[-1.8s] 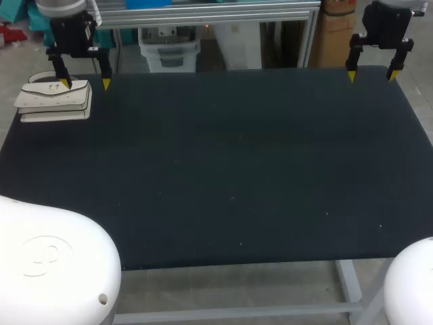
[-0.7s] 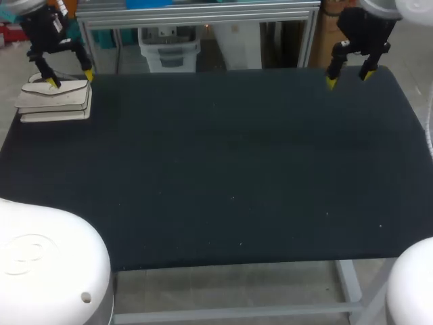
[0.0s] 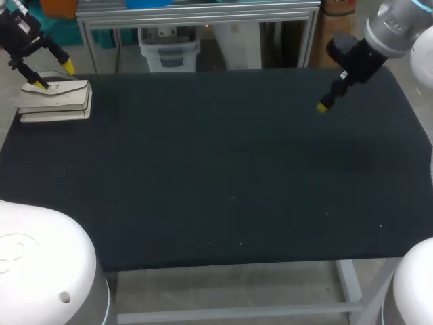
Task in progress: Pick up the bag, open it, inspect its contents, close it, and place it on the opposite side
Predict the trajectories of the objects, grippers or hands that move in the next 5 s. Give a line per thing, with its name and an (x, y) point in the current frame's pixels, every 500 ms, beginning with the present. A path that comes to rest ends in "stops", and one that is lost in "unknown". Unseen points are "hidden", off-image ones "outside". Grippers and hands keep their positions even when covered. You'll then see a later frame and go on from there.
white handbag: (54, 99) (54, 99) (54, 99) (54, 99) (54, 99) (54, 99) (67, 102) (82, 108) (101, 117) (112, 123) (112, 123)
robot's left gripper: (56, 77) (53, 77) (35, 74) (24, 76) (14, 83) (22, 94) (30, 101) (49, 108) (69, 112) (77, 117) (78, 117)
robot's right gripper: (332, 97) (320, 102) (306, 119) (297, 130) (295, 137) stops

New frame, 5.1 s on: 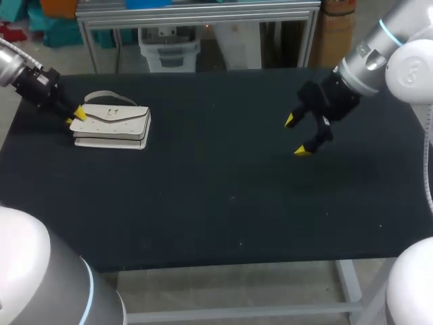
white handbag: (112, 123) (116, 130) (133, 131) (144, 134) (155, 138) (172, 140) (189, 142) (202, 146) (211, 151) (213, 150) (214, 152)
robot's left gripper: (79, 118) (85, 122) (101, 124) (103, 123) (122, 130) (144, 142) (158, 140) (171, 146) (179, 147) (180, 148) (181, 153)

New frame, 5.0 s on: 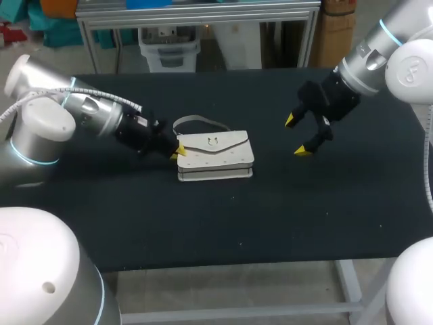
robot's left gripper: (181, 153) (169, 146) (148, 136) (138, 122) (138, 115) (138, 112) (147, 107) (149, 107) (157, 111) (160, 114) (161, 119)
robot's right gripper: (295, 136) (295, 136) (295, 136) (291, 130) (283, 134) (276, 133) (261, 143) (253, 150) (251, 156) (248, 157) (244, 154)

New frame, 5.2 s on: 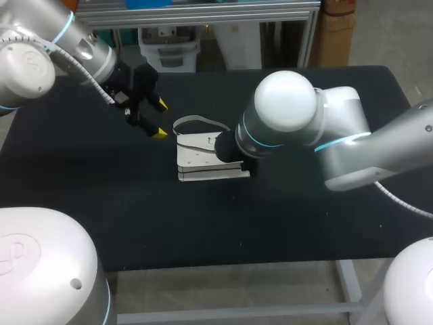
robot's left gripper: (161, 119) (162, 120) (164, 120) (168, 121) (170, 126) (178, 129) (187, 138) (196, 145) (200, 144) (199, 136) (192, 118)

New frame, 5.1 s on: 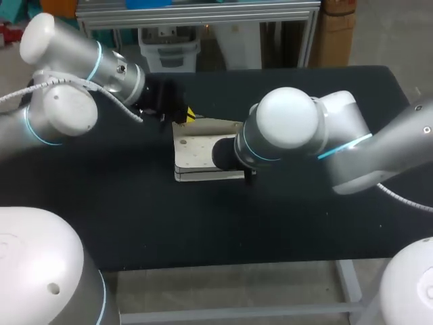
white handbag: (212, 150) (213, 152) (213, 152) (213, 152) (213, 151) (213, 149) (212, 146) (211, 140) (209, 132) (205, 127) (207, 124)
robot's left gripper: (190, 116) (191, 120) (193, 130) (200, 130) (199, 124) (200, 123) (200, 120) (198, 112) (194, 100) (189, 93) (190, 91)
robot's right gripper: (239, 160) (239, 160) (239, 160) (239, 160) (239, 160) (239, 160) (239, 159) (238, 145) (246, 136) (249, 132) (248, 131)

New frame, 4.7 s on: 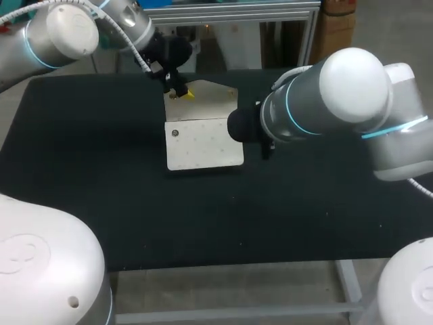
white handbag: (204, 127) (209, 123) (214, 126) (214, 129) (214, 126) (212, 124) (212, 124) (212, 126) stops
robot's left gripper: (189, 93) (196, 88) (201, 89) (200, 92) (199, 90) (197, 88) (196, 90) (197, 92) stops
robot's right gripper: (248, 130) (248, 131) (251, 120) (242, 113) (232, 114) (228, 122) (231, 127) (228, 129) stops

